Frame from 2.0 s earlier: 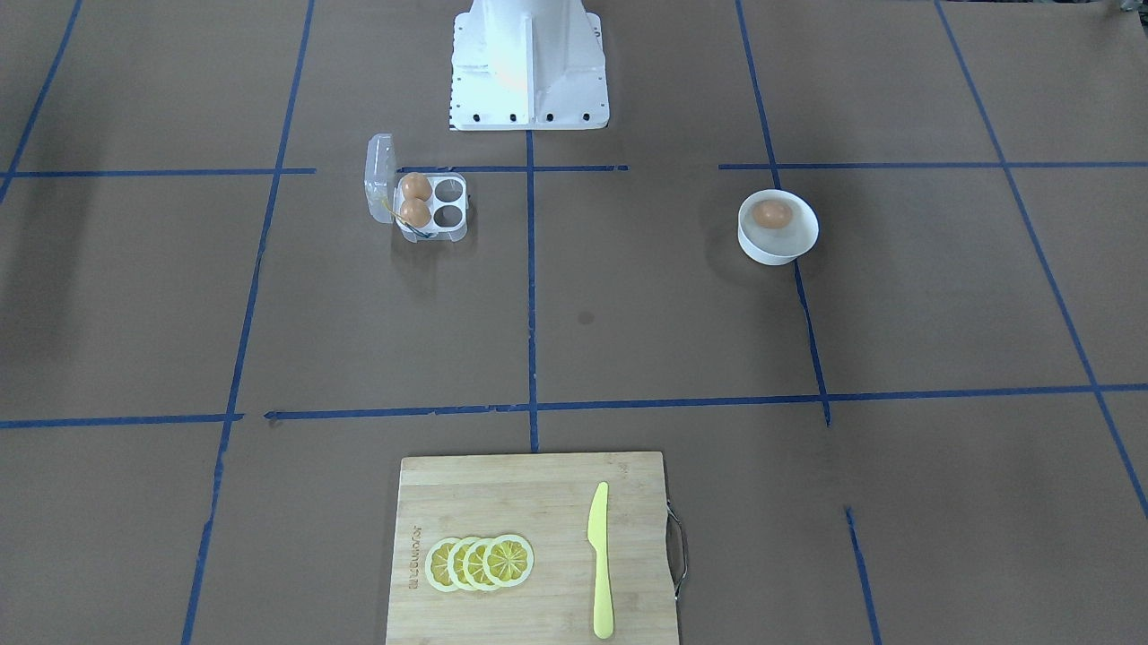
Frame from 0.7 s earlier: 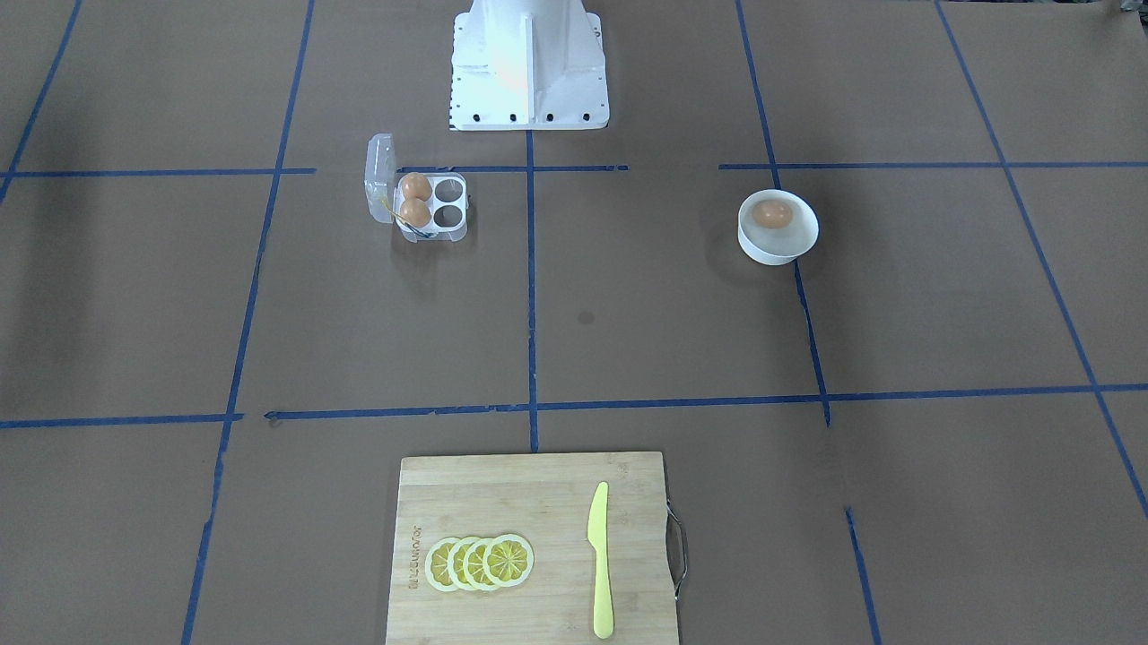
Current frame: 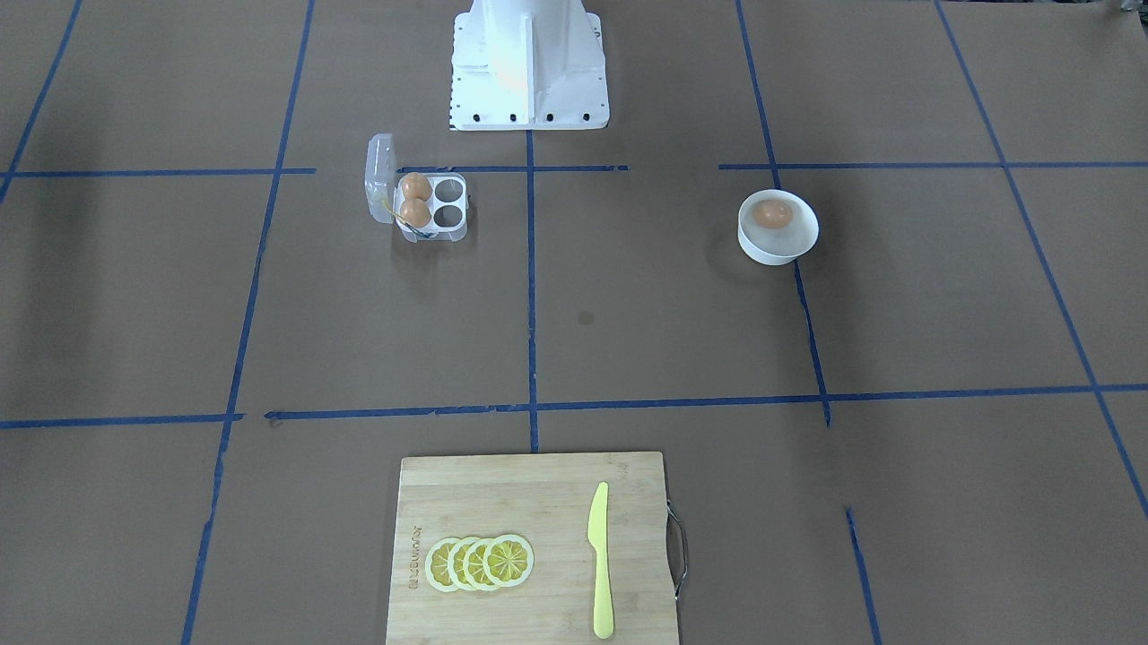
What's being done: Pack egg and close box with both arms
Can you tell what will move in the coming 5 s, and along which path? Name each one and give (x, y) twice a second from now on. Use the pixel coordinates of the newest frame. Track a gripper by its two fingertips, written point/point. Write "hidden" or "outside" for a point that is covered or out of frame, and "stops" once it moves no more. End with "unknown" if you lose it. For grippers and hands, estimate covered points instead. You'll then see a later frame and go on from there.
robot's left gripper: outside (1076, 273)/(1008, 225) (925, 234)/(886, 194) (853, 229)/(825, 193) (812, 246)/(788, 213) (794, 245)/(773, 214) (786, 238)/(766, 207) stops

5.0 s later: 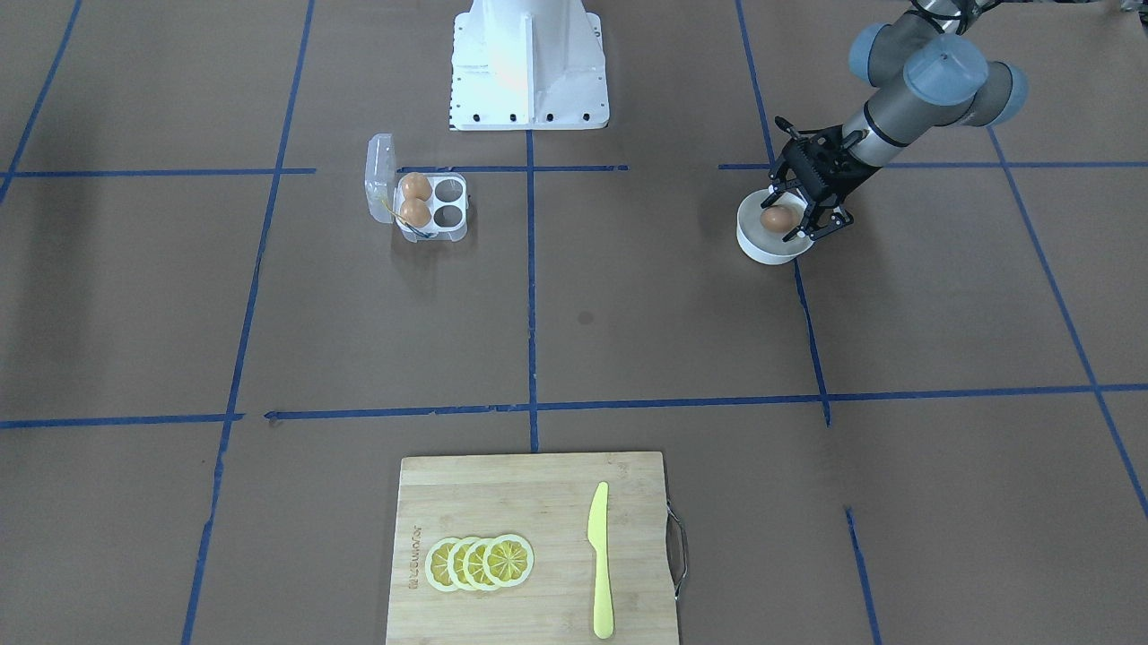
brown egg: (777, 219) (775, 219) (773, 220) (753, 216) (692, 200) (629, 184) (552, 169) (464, 169) (435, 180) (434, 186) (436, 192)
robot's left gripper: (785, 239)/(766, 209) (784, 240)/(765, 211) (779, 239)/(764, 216) (768, 230)/(752, 206) (724, 207)/(707, 180) (631, 204)/(614, 173) (517, 178)/(502, 146) (462, 187)/(450, 157) (436, 196)/(423, 169) (438, 206)/(425, 179) (438, 207)/(425, 181)

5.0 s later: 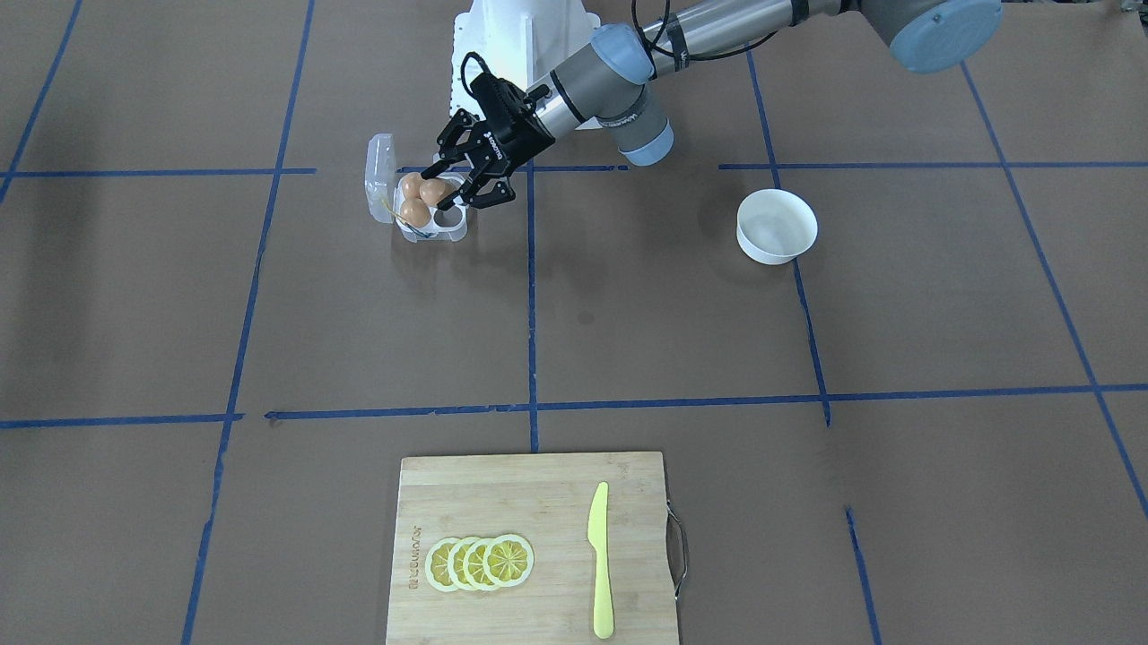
robot's left gripper: (438, 207)/(425, 181) (435, 202)/(423, 176) (436, 202)/(421, 169) (446, 208)/(420, 156) (454, 214)/(424, 159) (585, 262)/(539, 209) (897, 333)/(813, 286) outside outside outside outside
robot's right gripper: outside outside outside outside outside outside outside outside outside (8, 232)/outside (169, 228)/(130, 231)

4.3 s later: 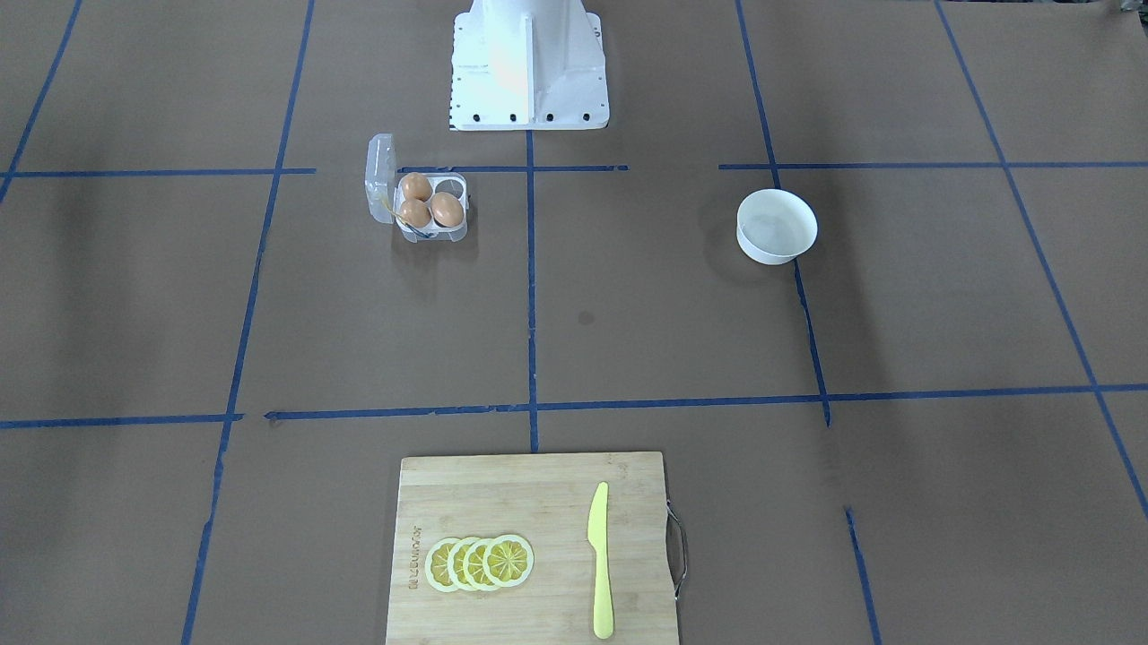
brown egg: (447, 210) (447, 210) (447, 210) (447, 210) (447, 210) (447, 210) (447, 210) (447, 210) (446, 221) (446, 232) (447, 240)
clear plastic egg box: (420, 197) (420, 197) (420, 197) (421, 198) (425, 200) (429, 202) (430, 202) (430, 202) (429, 212) (430, 222) (432, 230)
brown egg: (414, 186) (414, 186) (414, 186) (414, 186) (414, 186) (414, 186) (414, 186) (414, 186) (414, 198) (415, 208) (417, 215)
brown egg: (414, 211) (414, 211) (414, 211) (414, 211) (414, 211) (414, 211) (414, 211) (414, 211) (413, 223) (413, 233) (415, 240)
robot's right gripper: outside (117, 229)/(64, 237) (252, 217)/(229, 219) (377, 191)/(357, 194) (433, 174)/(433, 174) (441, 154)/(441, 154) (442, 134)/(442, 134) (433, 161)/(433, 161) (424, 183)/(424, 183) (437, 198)/(437, 198) (437, 184)/(437, 184)

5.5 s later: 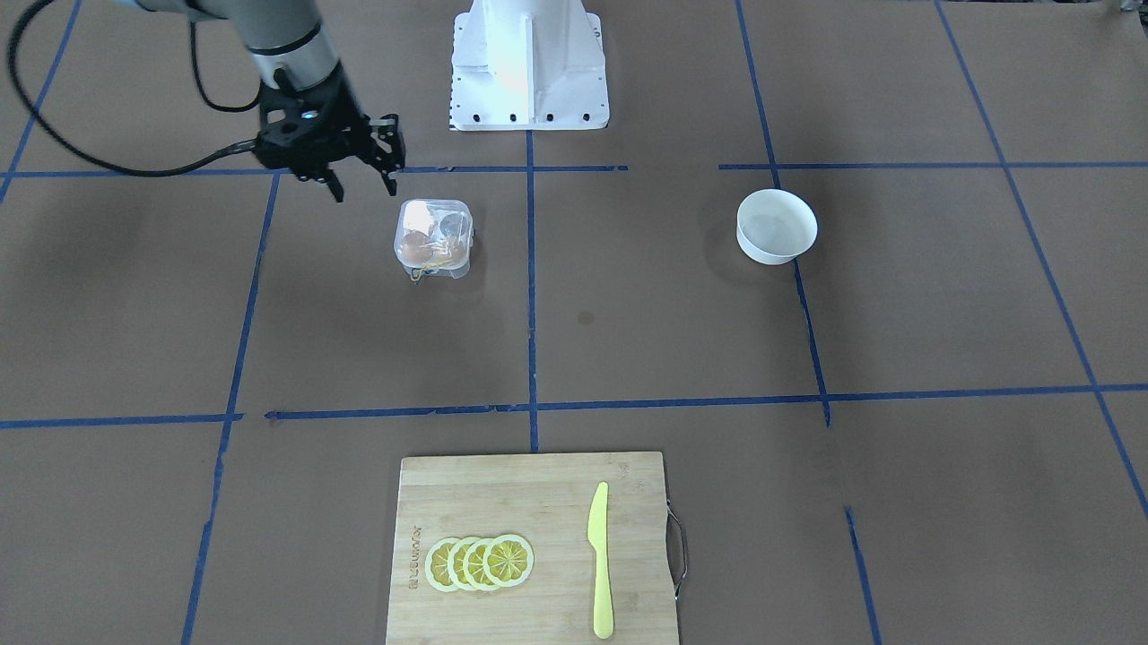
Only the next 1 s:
robot's right gripper: (388, 193)/(341, 200) (133, 258)/(48, 279) outside

